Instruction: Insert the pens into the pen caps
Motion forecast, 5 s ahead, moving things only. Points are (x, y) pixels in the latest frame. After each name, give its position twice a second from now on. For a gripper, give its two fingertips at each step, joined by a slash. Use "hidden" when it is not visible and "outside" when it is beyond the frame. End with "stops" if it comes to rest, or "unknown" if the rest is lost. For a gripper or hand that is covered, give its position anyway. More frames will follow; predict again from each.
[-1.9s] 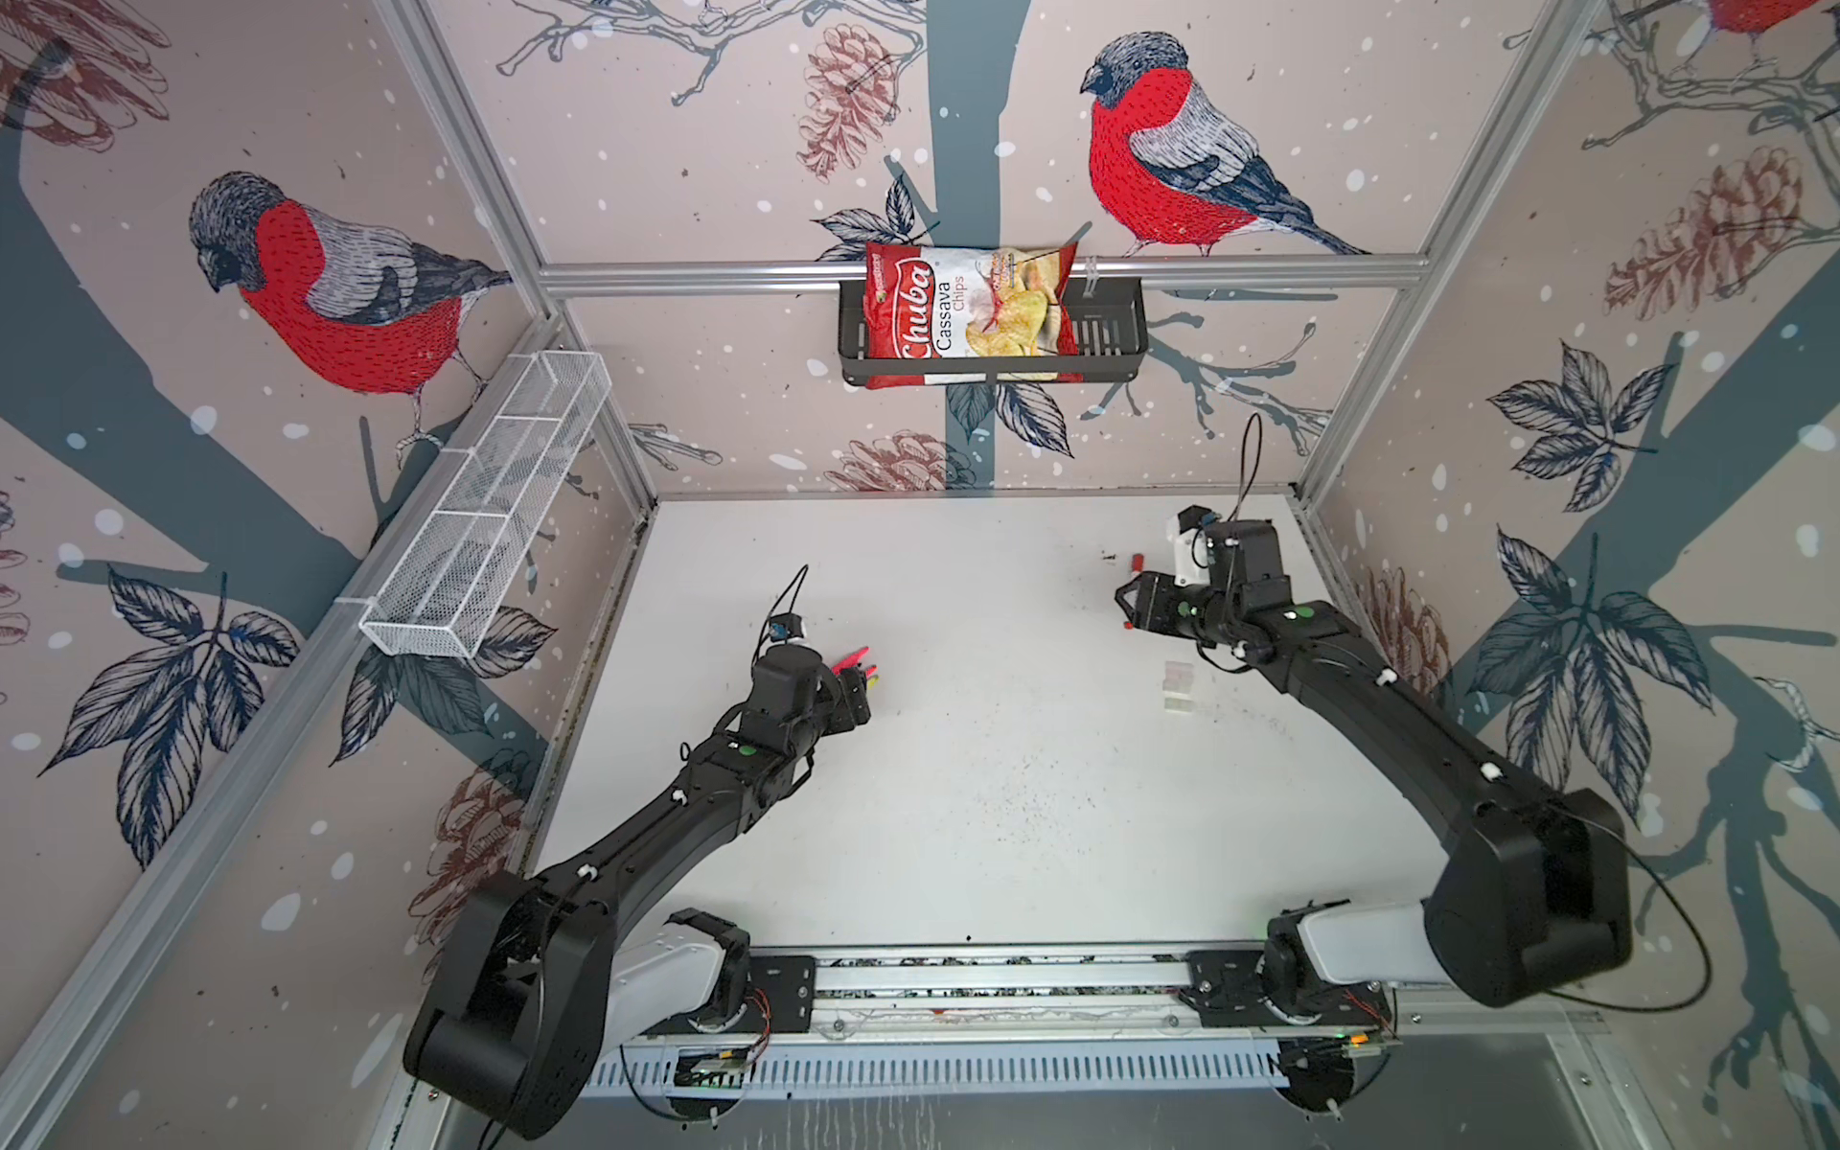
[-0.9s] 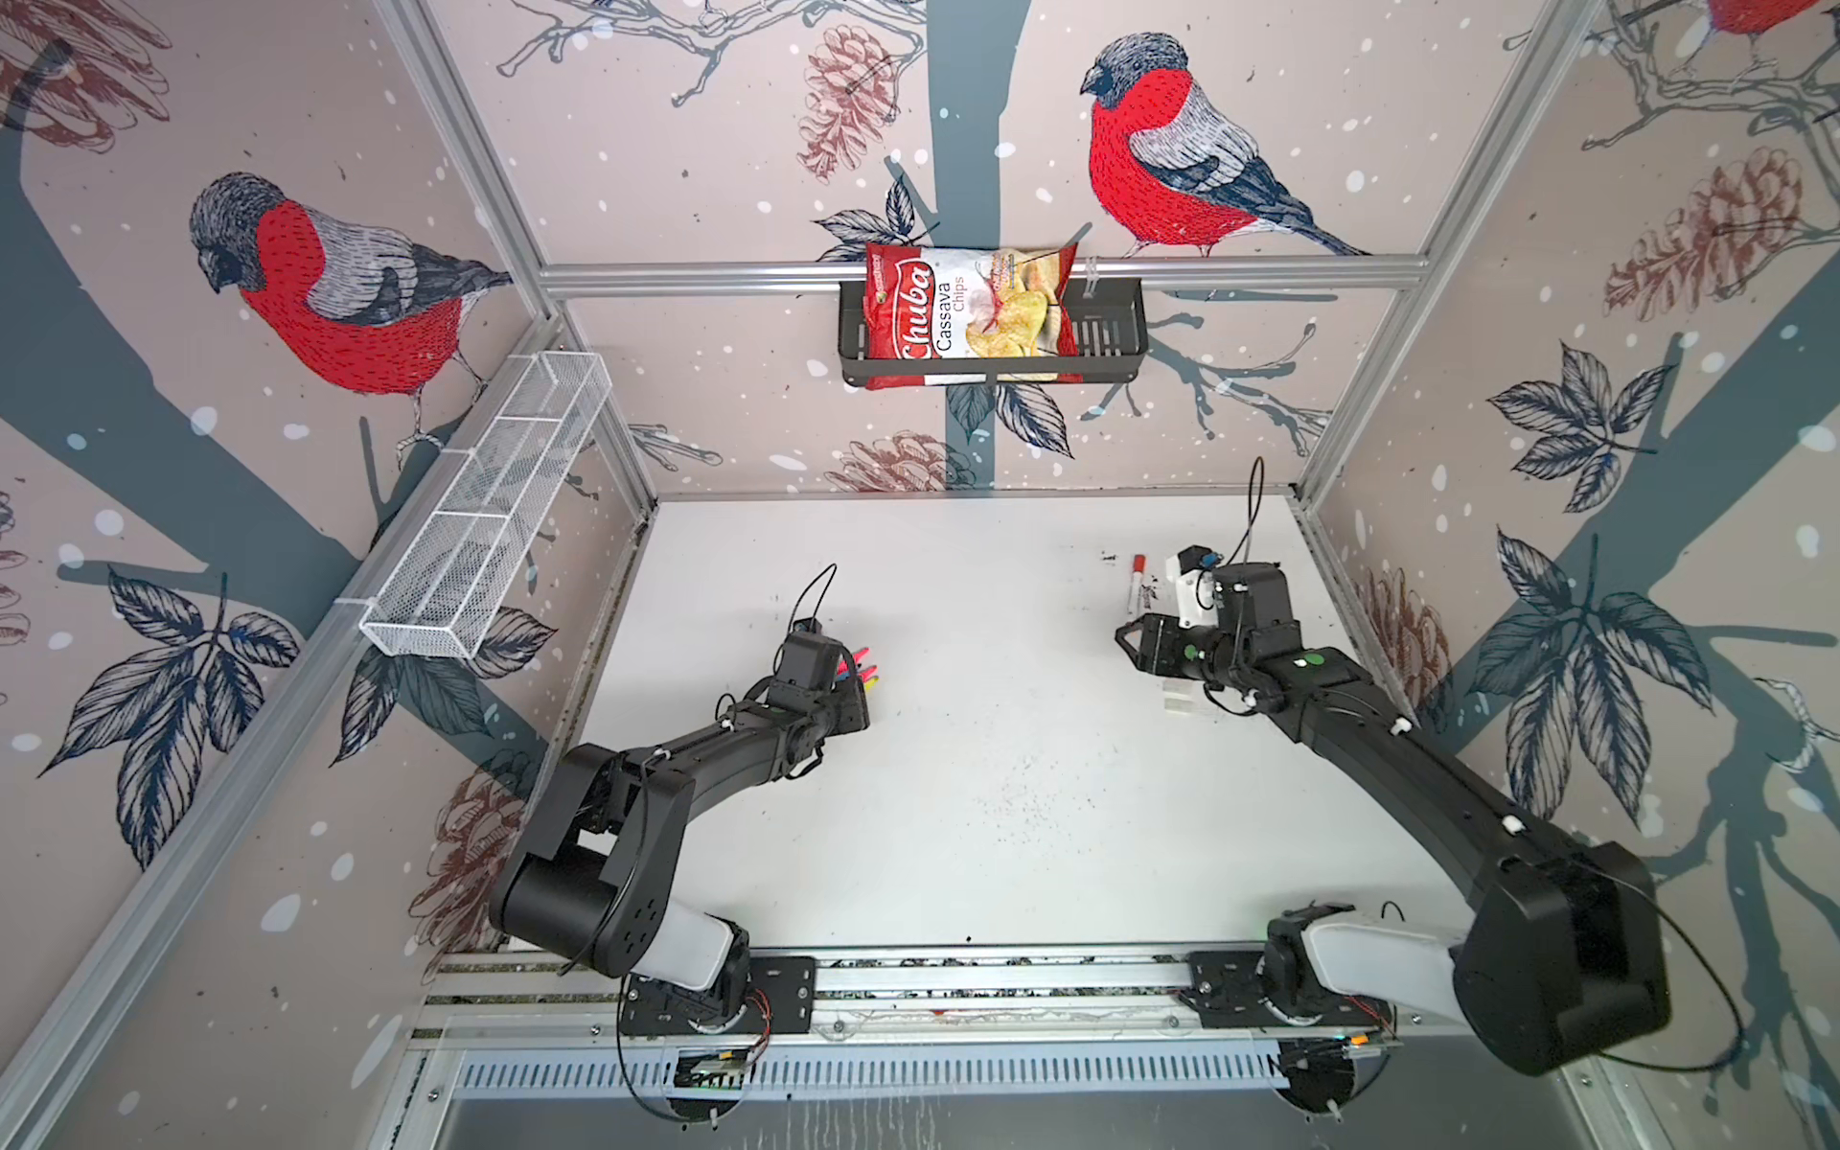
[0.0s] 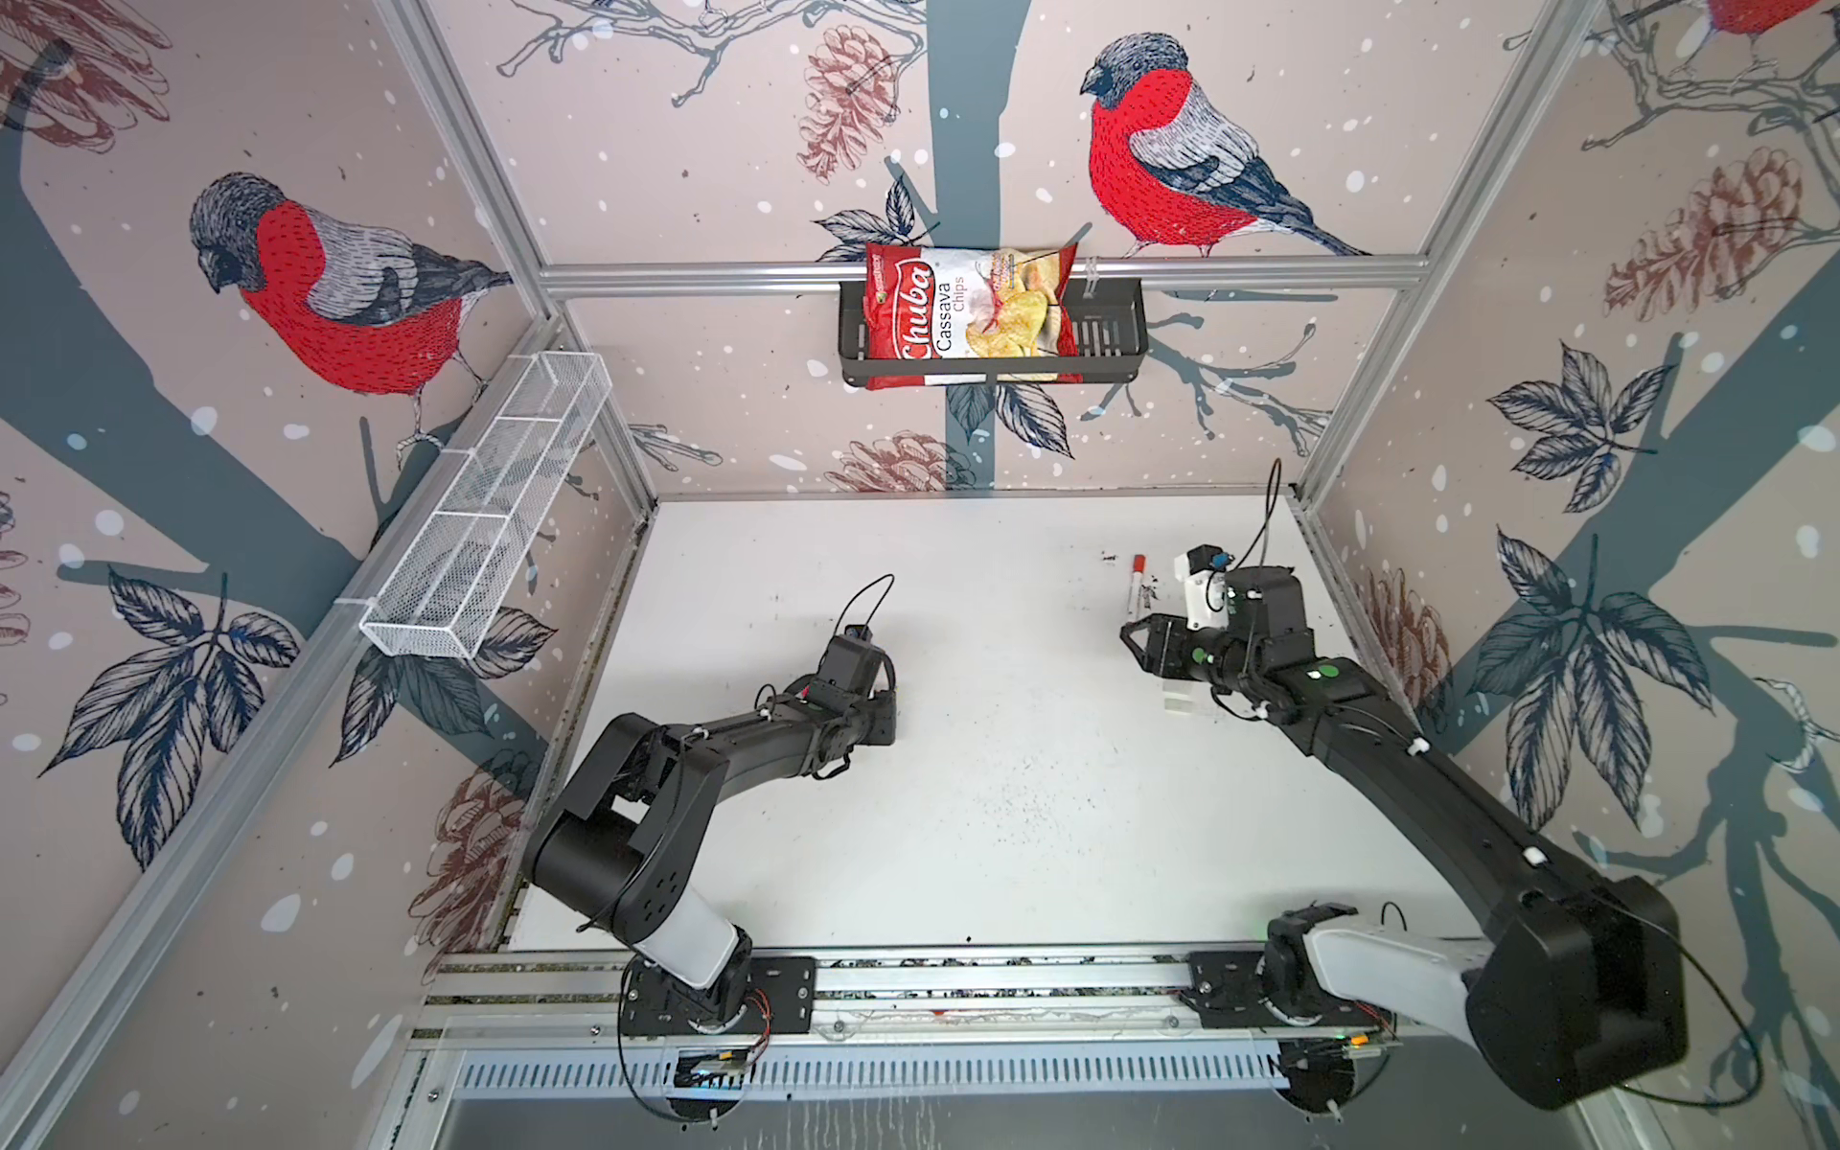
yellow highlighter pen: hidden (877, 745) (937, 713) (954, 708) (957, 707) (966, 704) (969, 701) (960, 693) (952, 696) stops
robot's left gripper: (862, 713)/(894, 714) (885, 727)/(897, 728) (926, 706)/(936, 709) (939, 699)/(947, 703) (953, 702)/(959, 706) (960, 696)/(965, 701) (960, 694)/(974, 710) (976, 708)/(985, 721) (978, 701)/(982, 706) (978, 694)/(982, 699) (959, 684)/(967, 690)
robot's right gripper: (1123, 631)/(1153, 635) (1126, 632)/(1156, 636) (1061, 673)/(1084, 671) (993, 720)/(1014, 700) (988, 726)/(1007, 698) (983, 744)/(987, 735) (979, 748)/(983, 740) (959, 738)/(963, 730) (952, 744)/(955, 736) (956, 736)/(969, 710) (1096, 632)/(1133, 627)

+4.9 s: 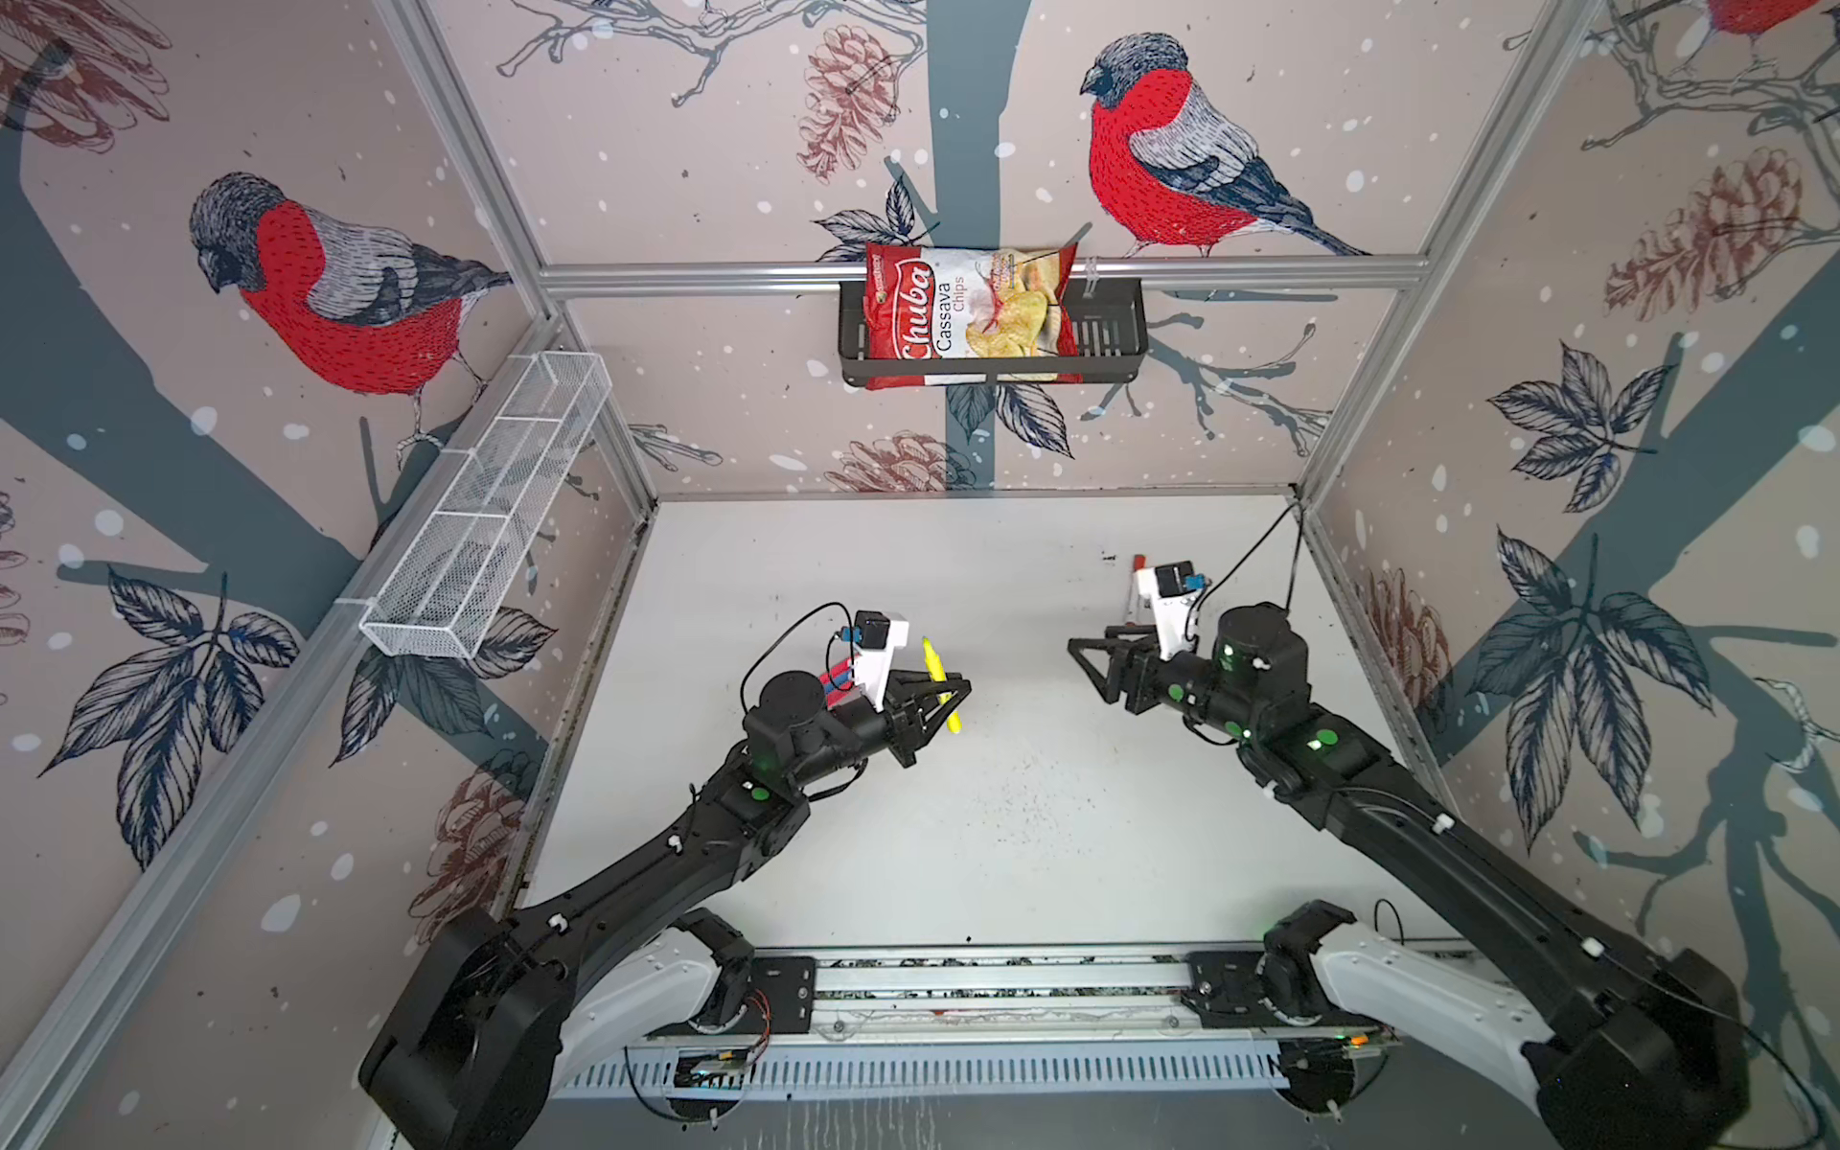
yellow highlighter pen: (940, 687) (957, 722) stops
clear pen cap: hidden hidden hidden hidden hidden hidden (1176, 704) (1176, 704) (1173, 704) (1133, 704) (1084, 696)
robot's left gripper: (962, 680)/(969, 686) (976, 719)/(984, 725) (992, 721)/(1000, 728) (995, 720)/(1003, 727) (992, 716)/(1000, 723) (989, 717)/(997, 723) stops
robot's right gripper: (1071, 643)/(1105, 632) (1010, 676)/(1038, 647) (975, 705)/(997, 679) (969, 696)/(981, 685) (973, 690)/(979, 685) (972, 689)/(979, 684) (1107, 613)/(1146, 620) (1170, 672)/(1211, 695) (1152, 683)/(1189, 704) (1117, 686)/(1153, 701) (1068, 672)/(1104, 682)

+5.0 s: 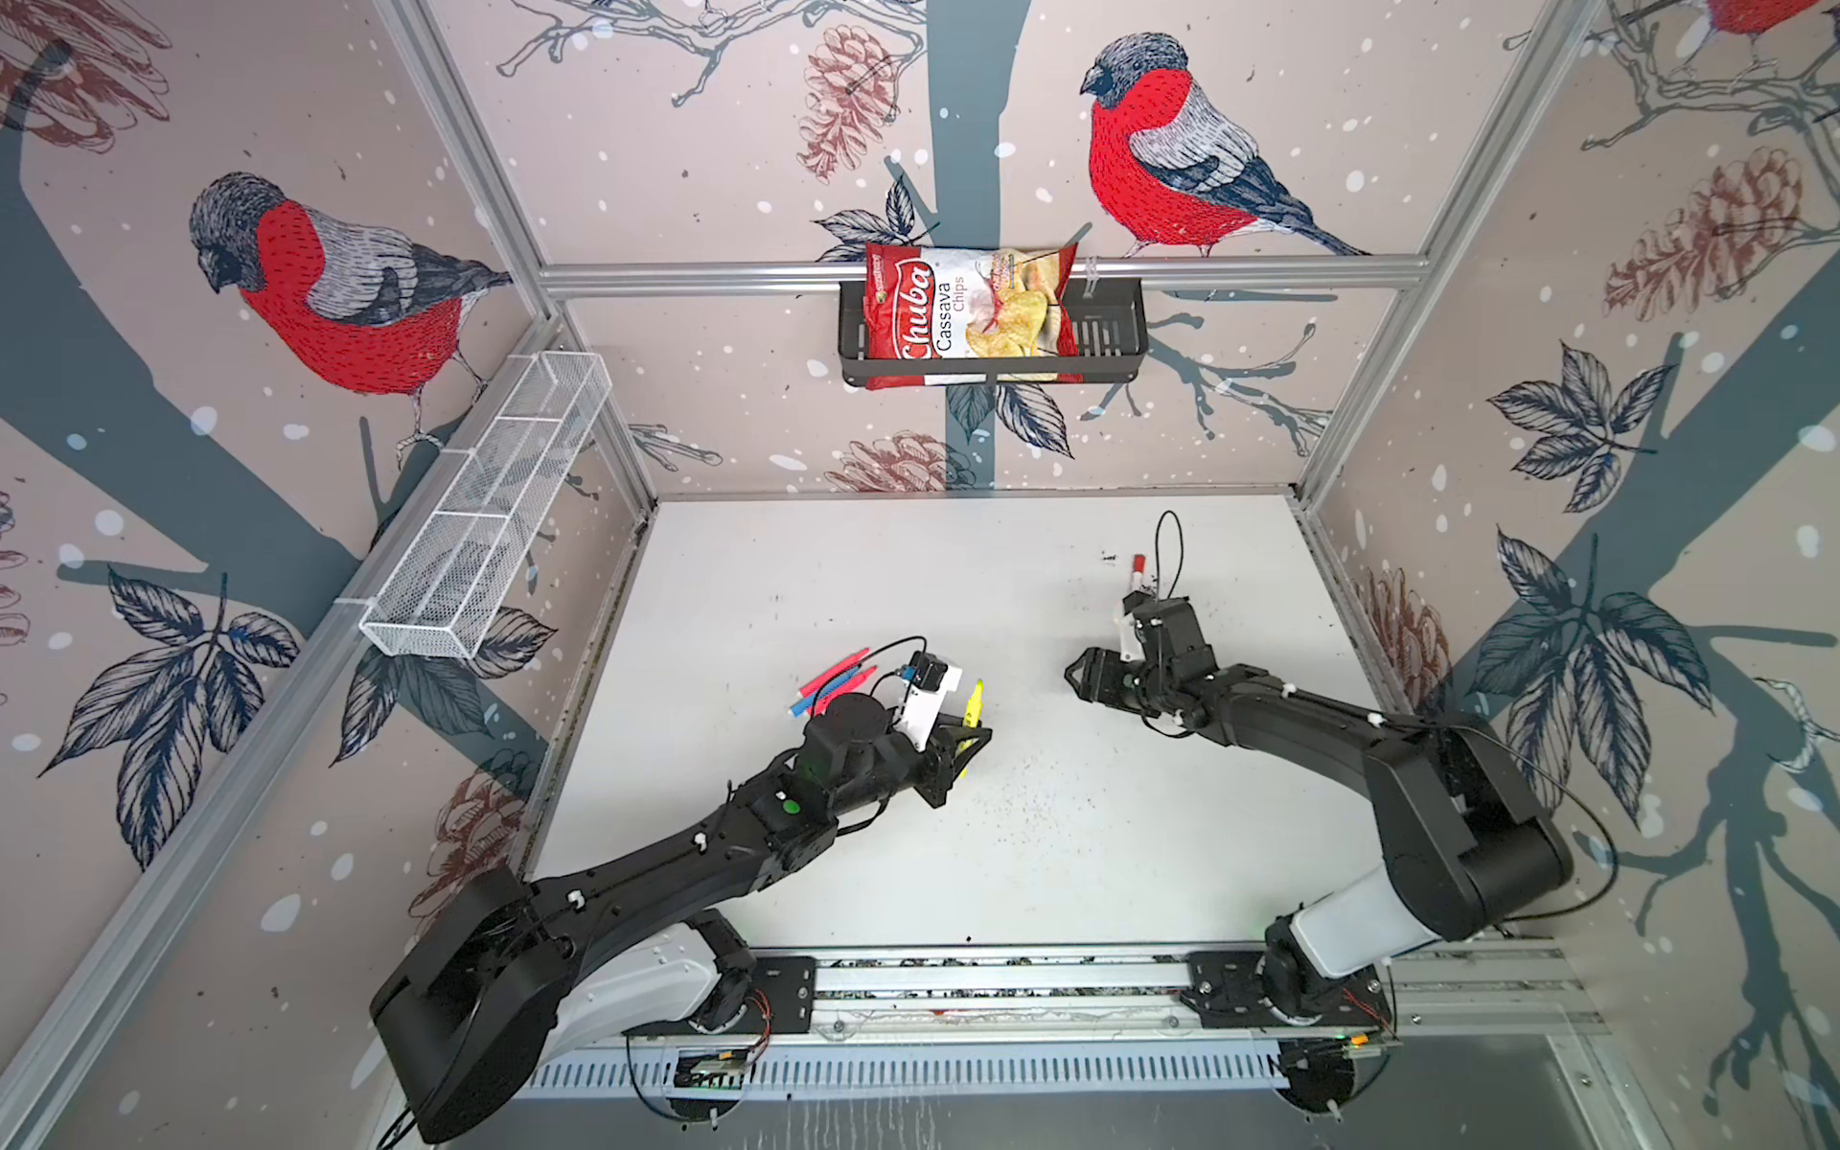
yellow highlighter pen: (969, 722) (966, 719) (965, 718) (964, 717) (963, 716) (963, 716) (963, 716) (963, 716) (963, 716) (980, 733) (1013, 733)
clear pen cap: (1084, 696) (1077, 689) (1074, 686) (1073, 685) (1071, 684) hidden hidden hidden hidden (1075, 615) (1070, 615)
robot's left gripper: (983, 728)/(990, 735) (979, 726)/(987, 733) (979, 722)/(988, 729) (978, 720)/(987, 727) (975, 721)/(983, 728) (975, 721)/(983, 728) (976, 722)/(984, 729) (976, 722)/(984, 729) (975, 723)/(983, 729) (981, 733)/(988, 740) (1037, 736)/(1044, 743)
robot's right gripper: (1068, 672)/(1104, 682) (1066, 661)/(1101, 670) (1047, 690)/(1082, 696) (1046, 651)/(1081, 657) (1042, 667)/(1076, 671) (1049, 698)/(1082, 700) (1057, 681)/(1089, 683) (1062, 694)/(1085, 692) (1069, 700)/(1076, 700) (1062, 651)/(1068, 650) (1065, 614)/(1068, 612)

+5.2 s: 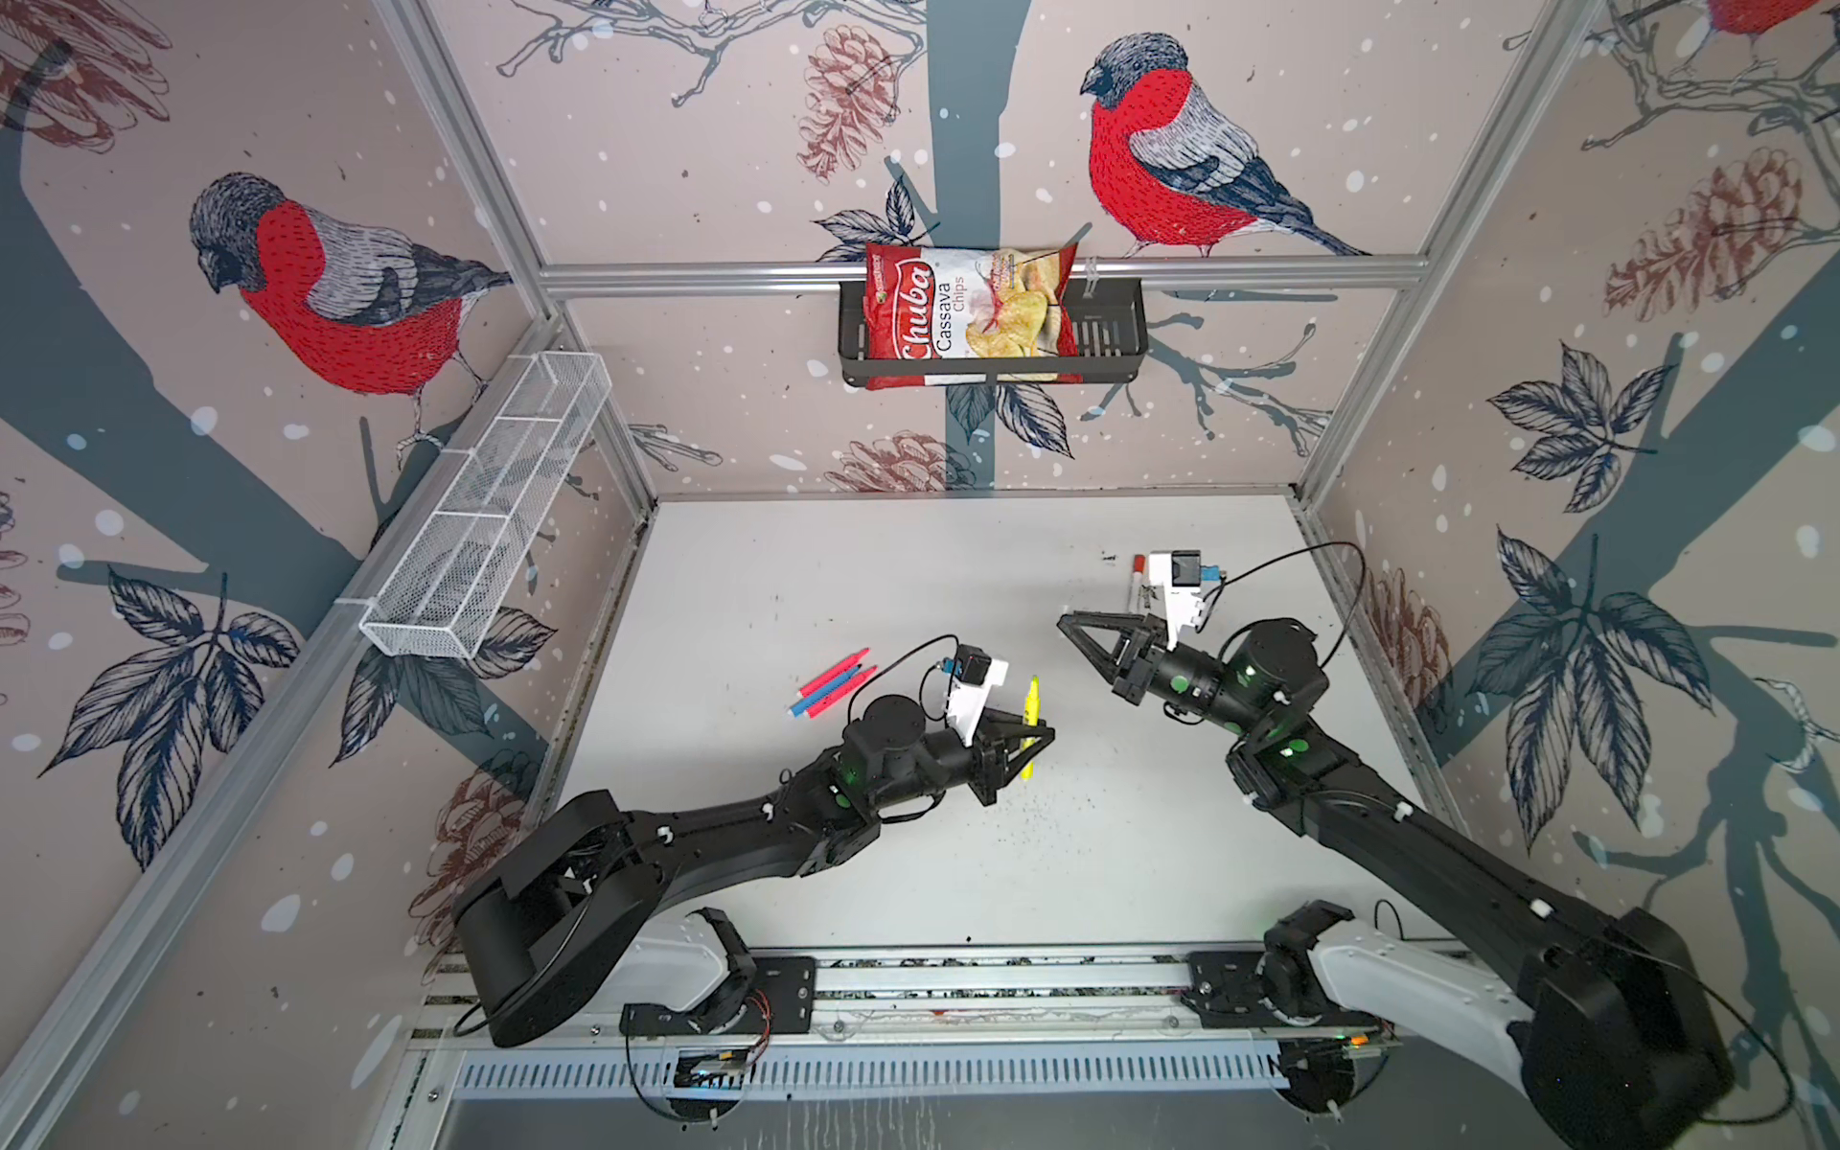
clear pen cap: (1067, 615) (1046, 635) (1041, 646) (1036, 653) (1033, 653) (1032, 662) (1032, 669) hidden hidden hidden hidden
robot's right gripper: (1062, 619)/(1064, 617) (1046, 641)/(1048, 638) (1038, 652)/(1040, 648) (1037, 658)/(1039, 654) (1049, 664)/(1057, 639) (1029, 605)/(1045, 586) (1003, 643)/(1009, 634) (1005, 656)/(1009, 649) (999, 651)/(1005, 646) (988, 664)/(994, 659) (989, 662)/(995, 658)

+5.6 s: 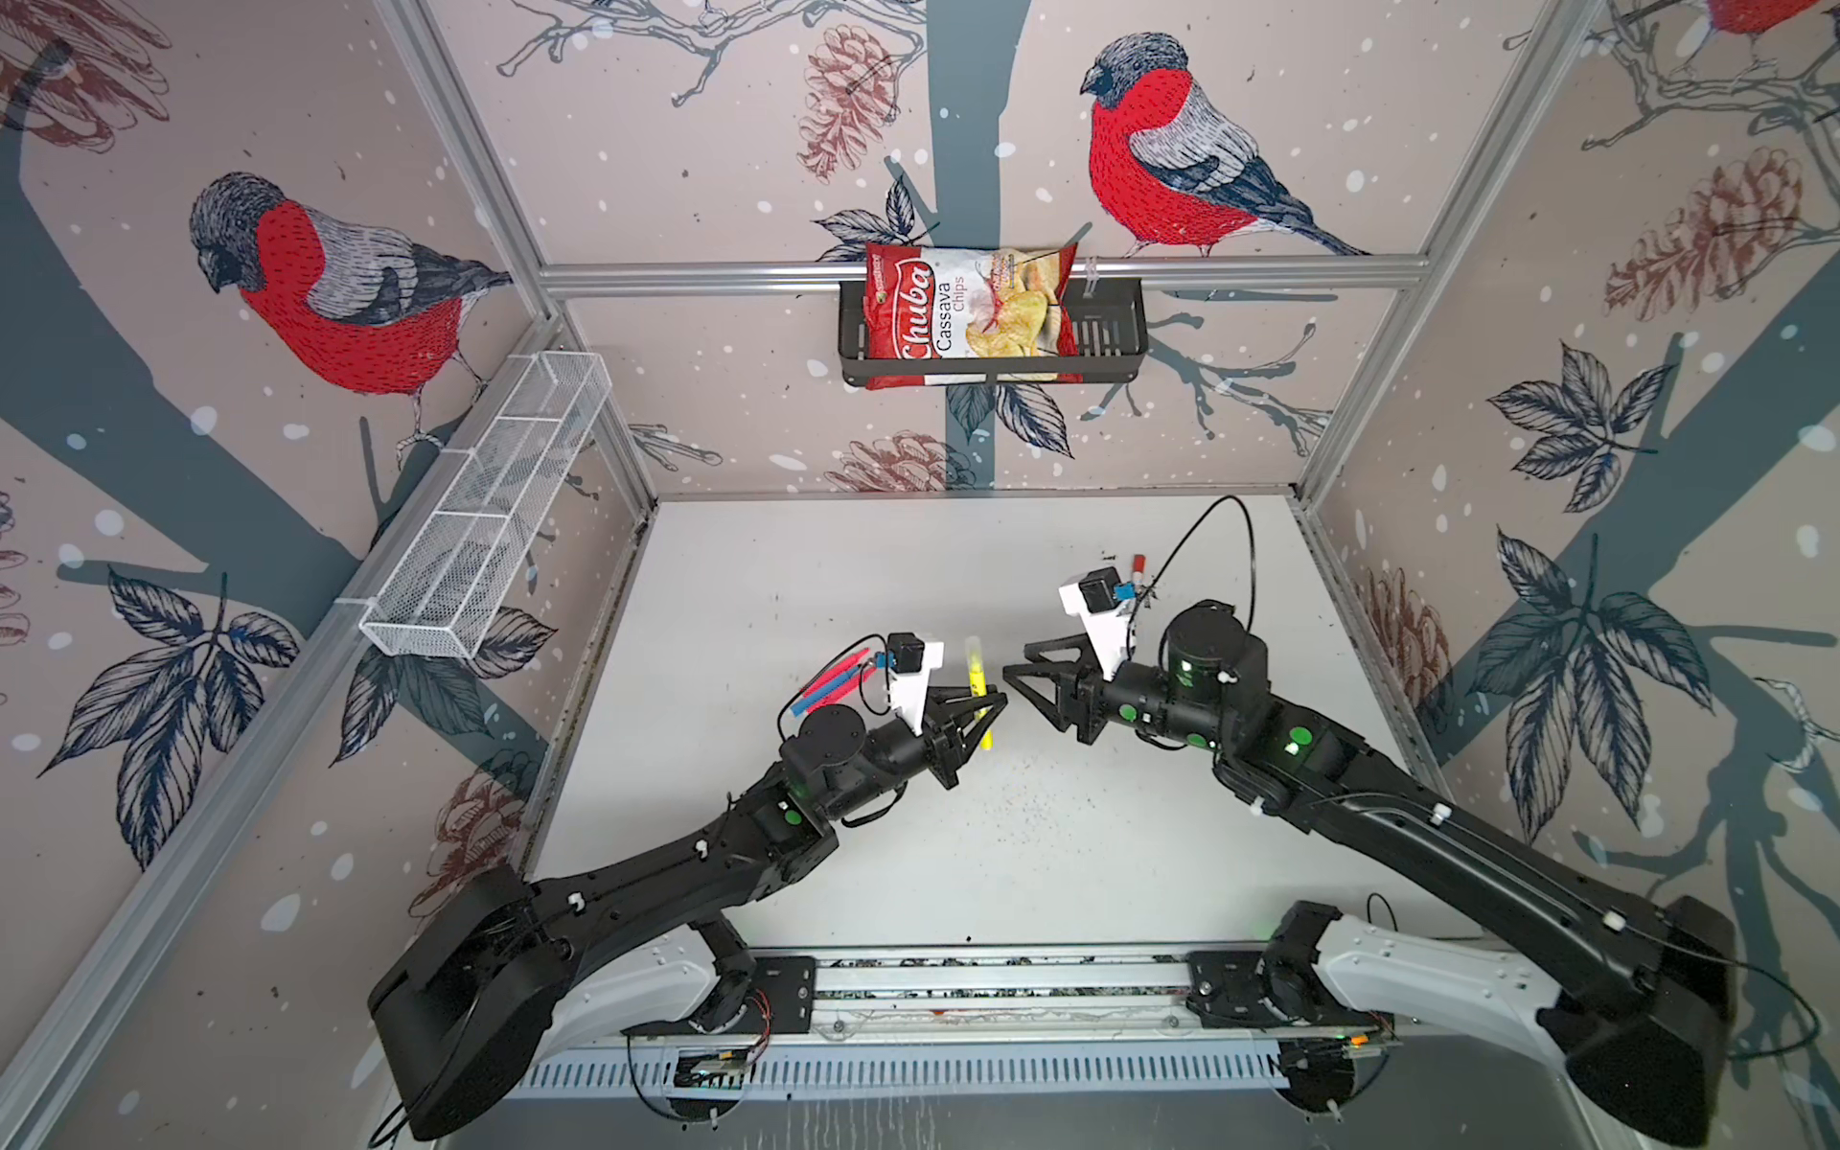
yellow highlighter pen: (980, 701) (990, 690) (1000, 678) (1058, 630) (1112, 593) stops
clear pen cap: (972, 650) (983, 638) (995, 627) (1032, 601) hidden hidden hidden (1113, 566) hidden hidden hidden
robot's left gripper: (998, 692)/(1006, 699) (1003, 695)/(1011, 701) (990, 682)/(1021, 704) (966, 689)/(1004, 711) (942, 696)/(982, 716) (936, 696)/(976, 717) (936, 695)/(975, 716) (921, 694)/(963, 712) (859, 685)/(905, 683) (816, 688)/(860, 679) (816, 684)/(859, 677)
robot's right gripper: (1005, 670)/(1025, 651) (978, 685)/(992, 669) (988, 656)/(995, 650) (1064, 586)/(1073, 586) (1105, 559)/(1113, 561) (1109, 573)/(1118, 575) (1113, 571)/(1129, 575) (1109, 567)/(1132, 571) (1065, 585)/(1092, 584) (1039, 626)/(1065, 617) (1037, 659)/(1062, 649)

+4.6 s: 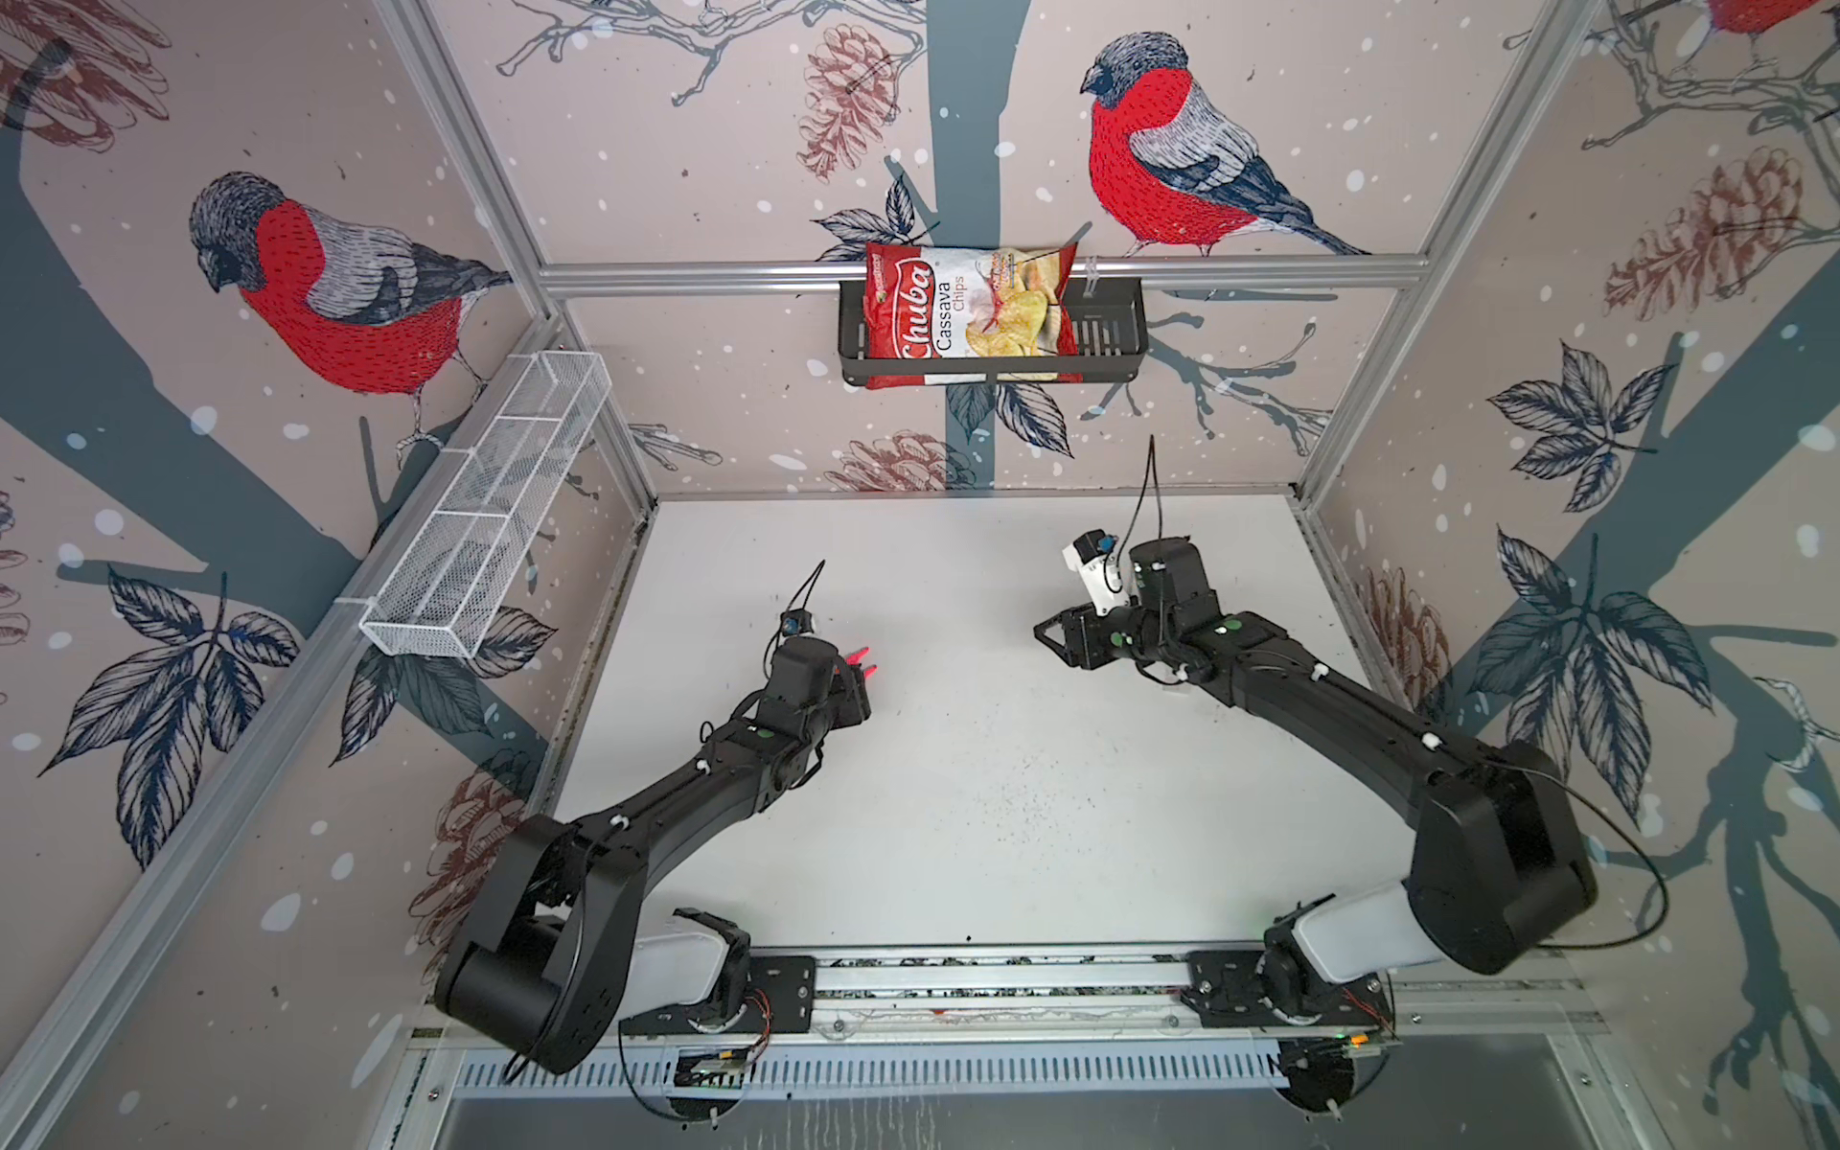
pink highlighter pen: (842, 690) (842, 690) (844, 689) (846, 688) (857, 690) (879, 707) (913, 708) (934, 708) (951, 710) stops
robot's left gripper: (817, 685)/(861, 676) (818, 685)/(860, 678) (826, 683)/(867, 677) (828, 689)/(867, 685) (850, 702)/(881, 701) (883, 710)/(890, 710) (914, 719)/(922, 721) (936, 711)/(944, 714) (950, 715)/(957, 718) (944, 714)/(970, 725) (964, 715)/(968, 717)
robot's right gripper: (1036, 631)/(1063, 622) (1039, 662)/(1064, 652) (1048, 673)/(1074, 661) (1052, 671)/(1077, 660) (1052, 671)/(1078, 661) (1062, 668)/(1089, 659) (1020, 710)/(1041, 700) (973, 712)/(990, 702) (948, 699)/(960, 693) stops

